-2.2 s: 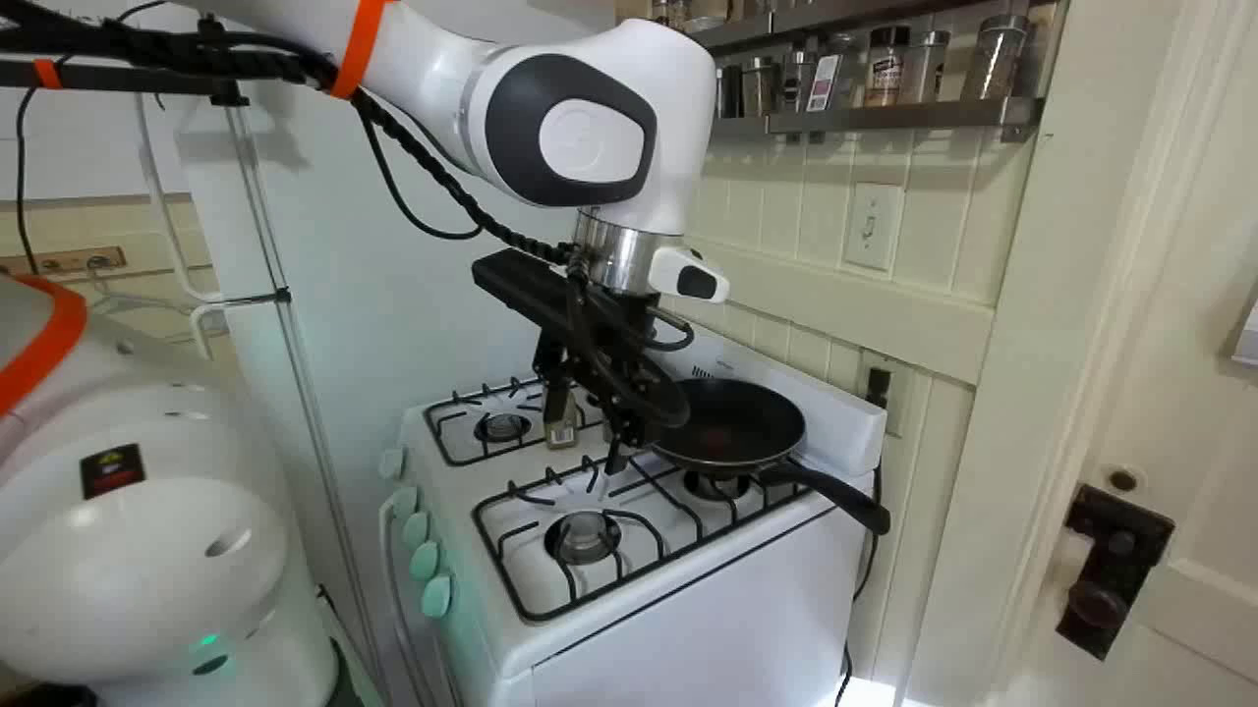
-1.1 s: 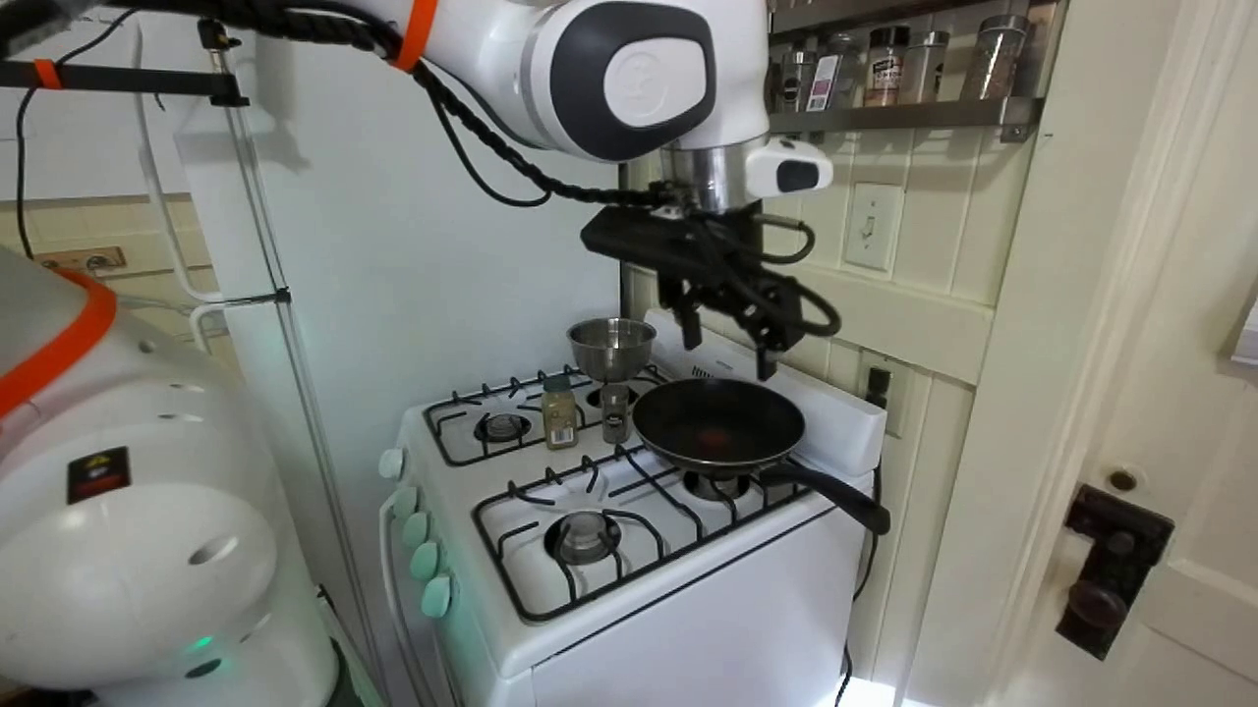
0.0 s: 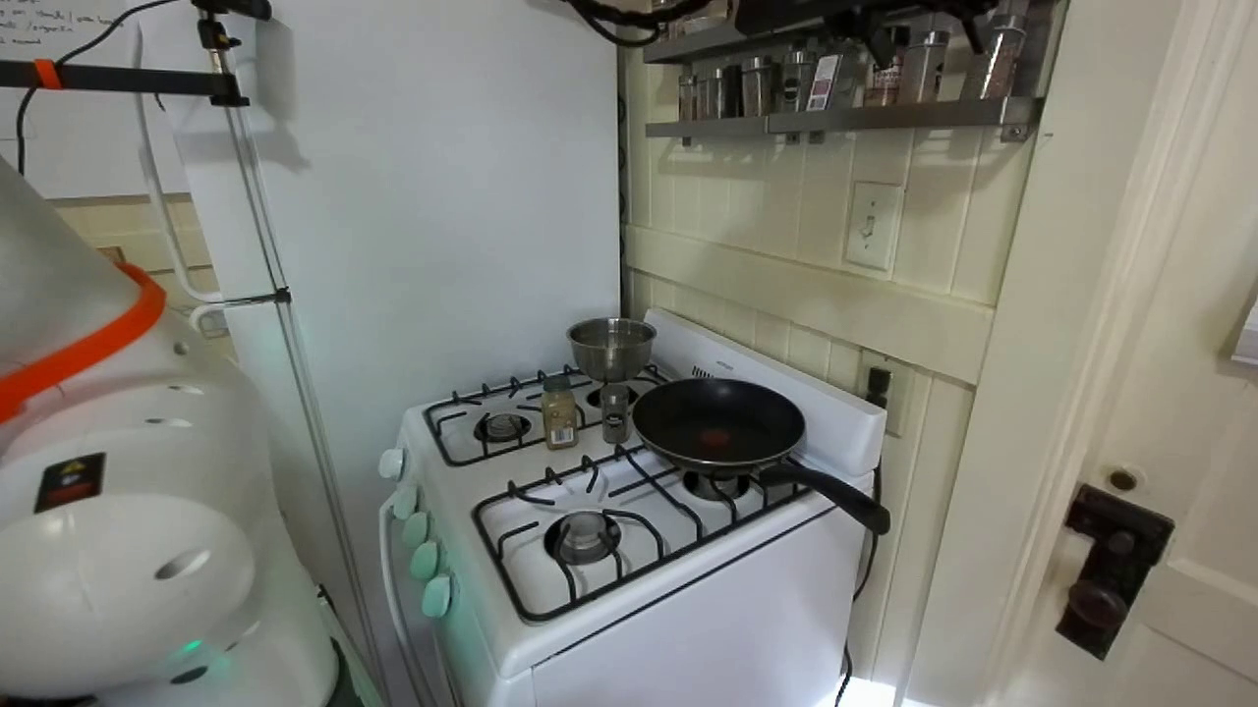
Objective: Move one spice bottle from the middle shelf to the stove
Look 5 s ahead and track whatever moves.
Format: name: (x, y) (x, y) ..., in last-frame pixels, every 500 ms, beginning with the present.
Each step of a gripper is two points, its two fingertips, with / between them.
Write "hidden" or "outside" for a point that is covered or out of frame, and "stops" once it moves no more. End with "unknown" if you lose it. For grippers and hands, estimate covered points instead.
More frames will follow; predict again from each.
gripper: (983, 43)/(893, 62) outside outside outside outside outside outside outside outside outside outside

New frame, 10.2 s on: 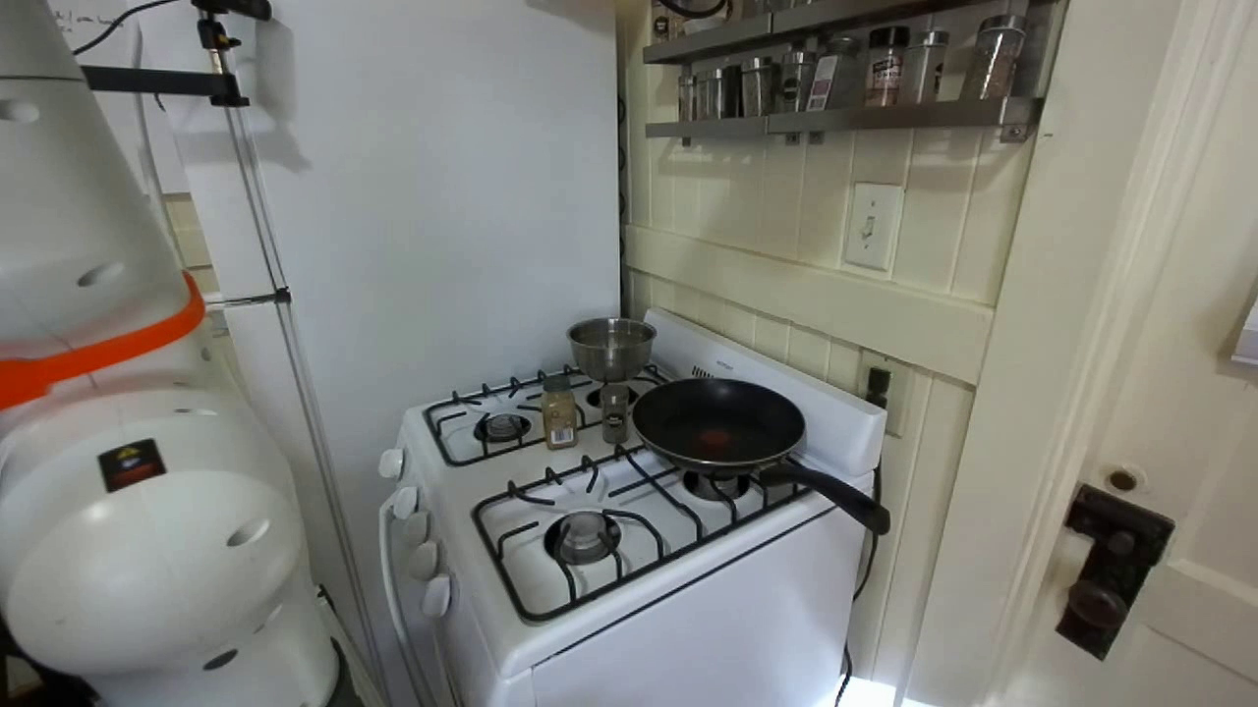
gripper: outside outside outside outside outside outside outside outside outside outside (594, 58)/(560, 63)

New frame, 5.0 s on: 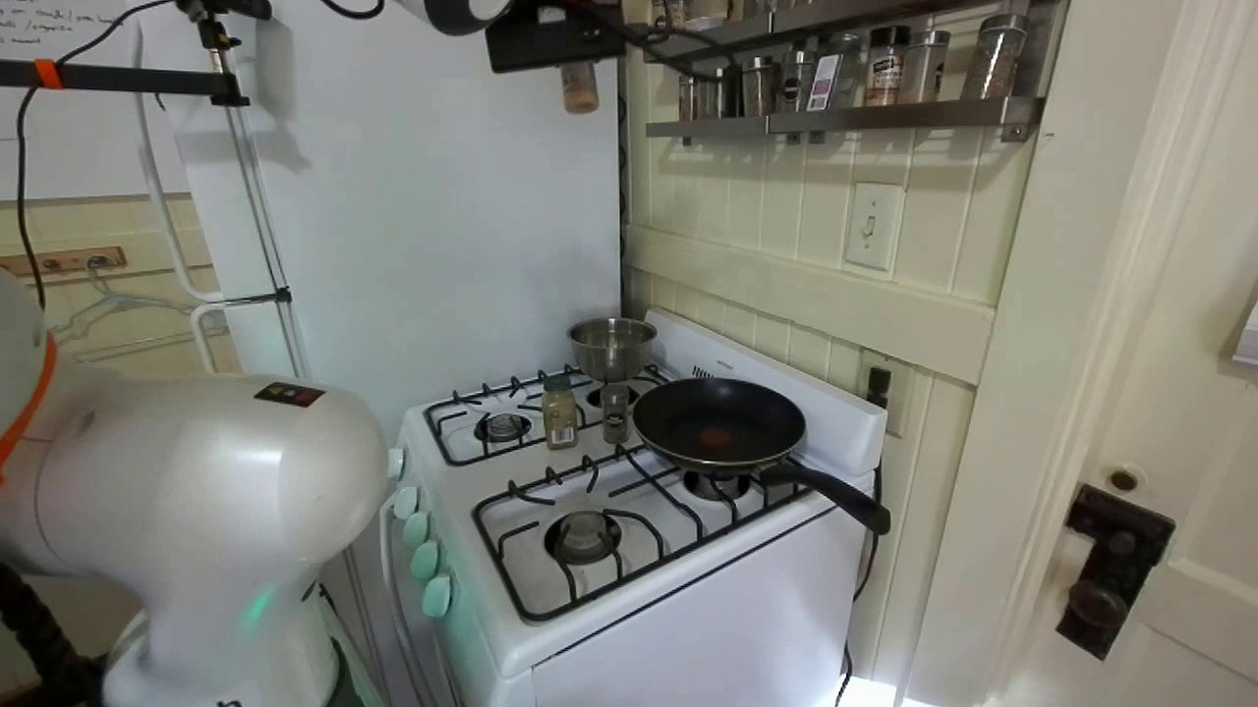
spice bottle with tan powder: (578, 73) (531, 136) (484, 200) (466, 217) (455, 245) (437, 276) (431, 312) (445, 352) (451, 364) (459, 350) (474, 332)
gripper: (594, 58)/(560, 63) (515, 178)/(482, 181) (496, 199)/(463, 197) (494, 201)/(461, 199) (464, 237)/(431, 235) (452, 266)/(420, 264) (439, 303)/(407, 300) (459, 347)/(428, 345) (463, 356)/(432, 354) (476, 339)/(445, 336) (492, 312)/(461, 316)

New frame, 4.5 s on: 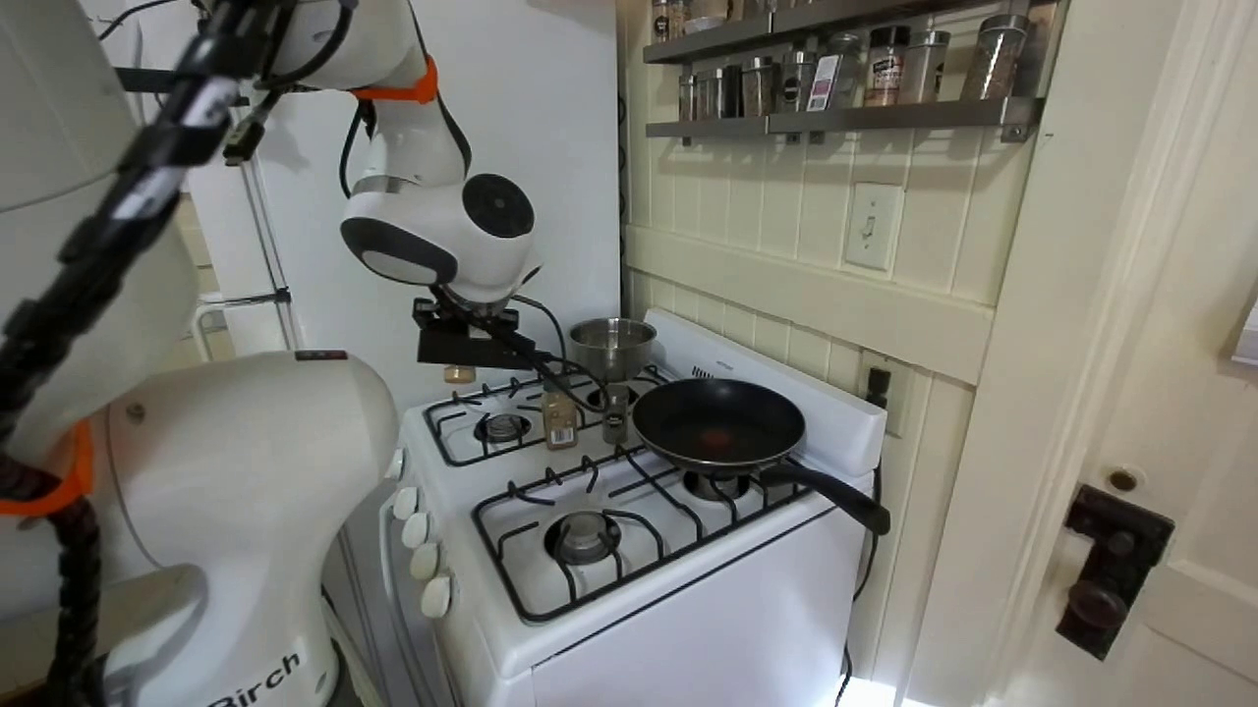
spice bottle with tan powder: (458, 352) (474, 332) hidden hidden hidden hidden hidden hidden hidden hidden hidden
gripper: (475, 341)/(444, 338) (491, 313)/(460, 317) (491, 315)/(460, 321) (480, 342)/(449, 346) (481, 347)/(450, 351) (490, 349)/(459, 353) (487, 361)/(456, 365) (490, 393)/(460, 396) (494, 410)/(464, 413) (497, 415)/(468, 418) (512, 422)/(468, 427)

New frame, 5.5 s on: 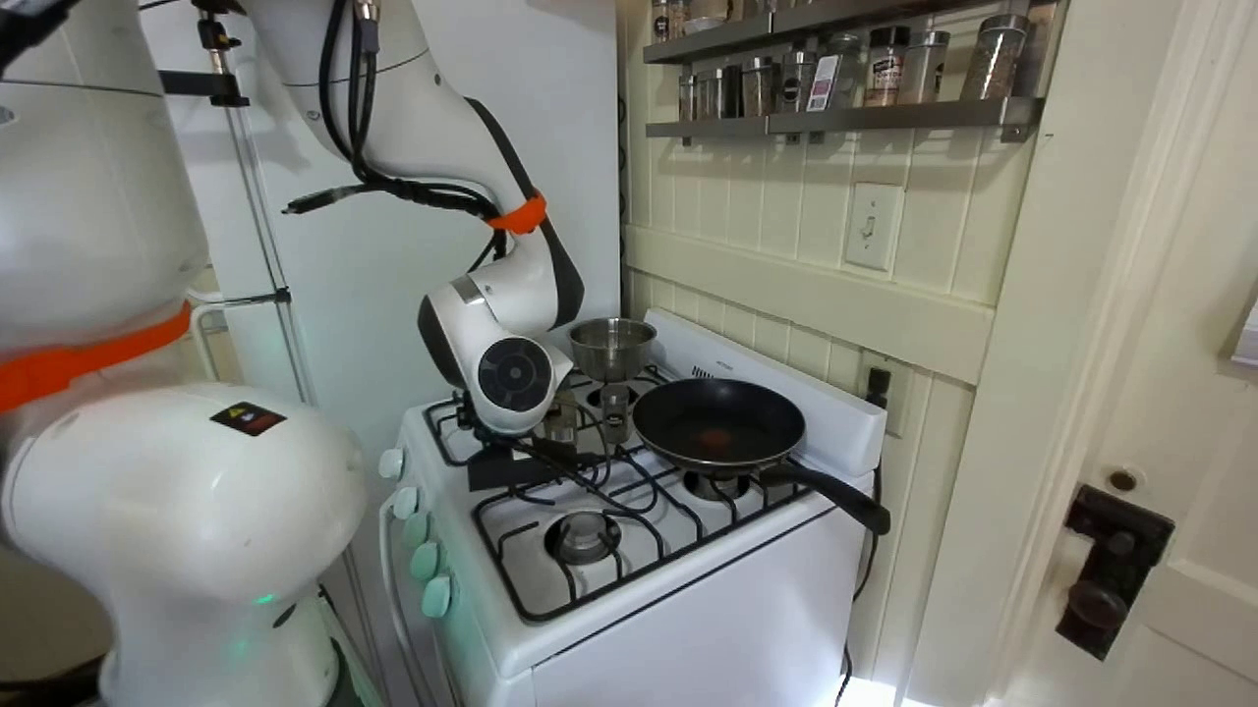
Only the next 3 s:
gripper: (529, 418)/(483, 424) (516, 393)/(460, 398) (510, 373)/(452, 371) (504, 379)/(449, 362) (499, 387)/(450, 357) (474, 360)/(424, 321) (436, 278)/(368, 243)

